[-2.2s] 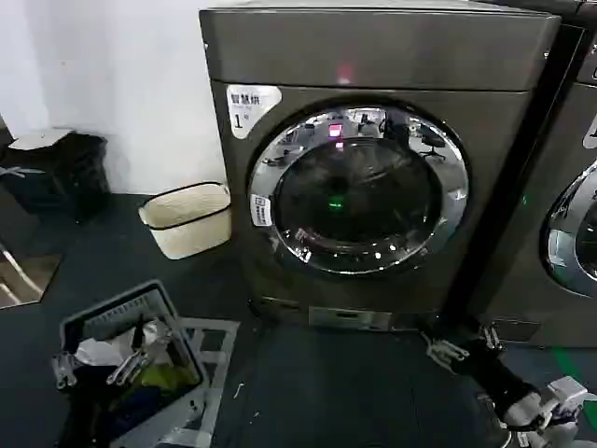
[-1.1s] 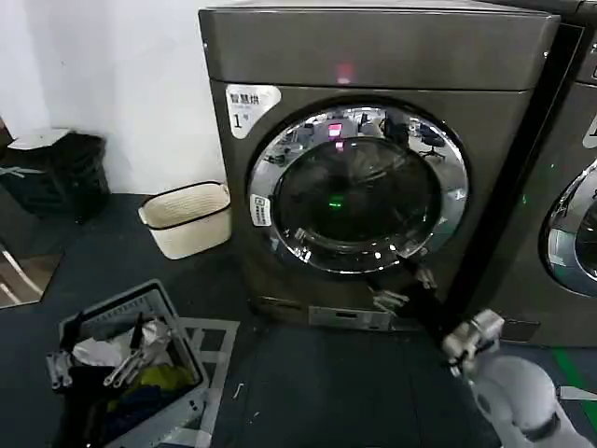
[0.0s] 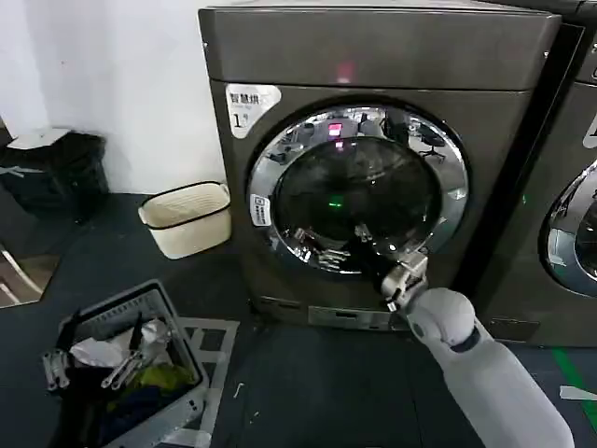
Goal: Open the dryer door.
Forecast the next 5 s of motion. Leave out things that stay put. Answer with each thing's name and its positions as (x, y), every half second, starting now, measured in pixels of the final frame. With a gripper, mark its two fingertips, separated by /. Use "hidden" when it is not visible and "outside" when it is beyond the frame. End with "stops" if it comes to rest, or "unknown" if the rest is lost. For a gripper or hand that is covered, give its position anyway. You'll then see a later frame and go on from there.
round chrome-rimmed dryer door: (359, 189) (359, 189) (359, 189) (359, 189) (359, 189) (359, 189) (356, 189) (354, 190) (353, 194) (354, 202) (356, 213)
left gripper: (77, 311)/(141, 312) (76, 310)/(140, 311) (75, 310)/(139, 311) (72, 310)/(136, 311) (70, 310)/(134, 312) (70, 310)/(134, 312) (70, 310)/(134, 312) (71, 310)/(134, 312) (79, 307)/(140, 310) (99, 301)/(156, 307) (118, 282)/(171, 291)
right gripper: (300, 238)/(336, 217) (290, 232)/(325, 211) (279, 227)/(313, 205) (267, 225)/(299, 203) (256, 221)/(287, 202) (247, 222)/(279, 201) (241, 226)/(272, 202) (234, 231)/(265, 204) (232, 240)/(262, 211) (237, 257)/(265, 226) (250, 275)/(273, 243)

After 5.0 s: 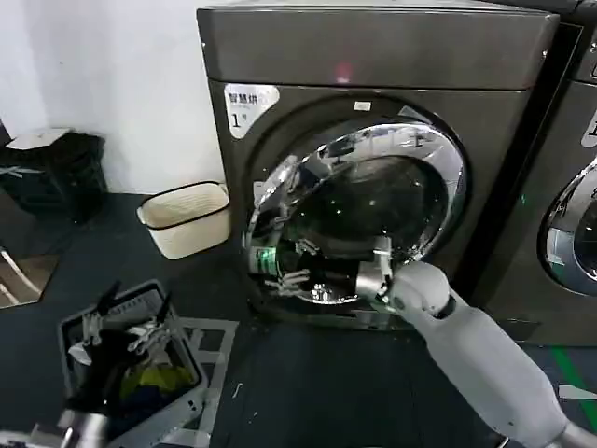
round chrome-rimmed dryer door: (356, 213) (361, 226) (371, 239) (379, 248) (399, 262) (454, 284) (508, 300) (538, 300) (552, 295) (561, 286) (562, 282)
left gripper: (118, 282)/(171, 291) (142, 266)/(188, 278) (189, 248)/(228, 271) (235, 243)/(267, 275) (301, 251)/(331, 294) (352, 255)/(383, 299) (393, 257)/(425, 299) (426, 257)/(458, 298) (457, 255)/(489, 297) (474, 250)/(506, 290) (478, 245)/(511, 286)
right gripper: (250, 275)/(273, 243) (278, 310)/(290, 270) (314, 336)/(315, 287) (359, 351)/(359, 298) (446, 336)/(461, 293) outside outside outside outside outside outside

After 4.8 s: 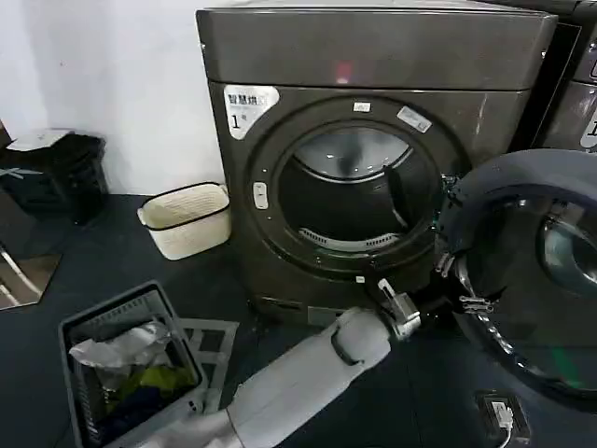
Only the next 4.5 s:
left gripper: (475, 247)/(507, 287) (483, 243)/(516, 285) (465, 256)/(498, 298) (371, 263)/(402, 309) (255, 283)/(283, 318) (165, 310)/(195, 325) (143, 332)/(167, 344) (130, 343)/(150, 357) (122, 347)/(140, 362) (117, 351)/(135, 365)

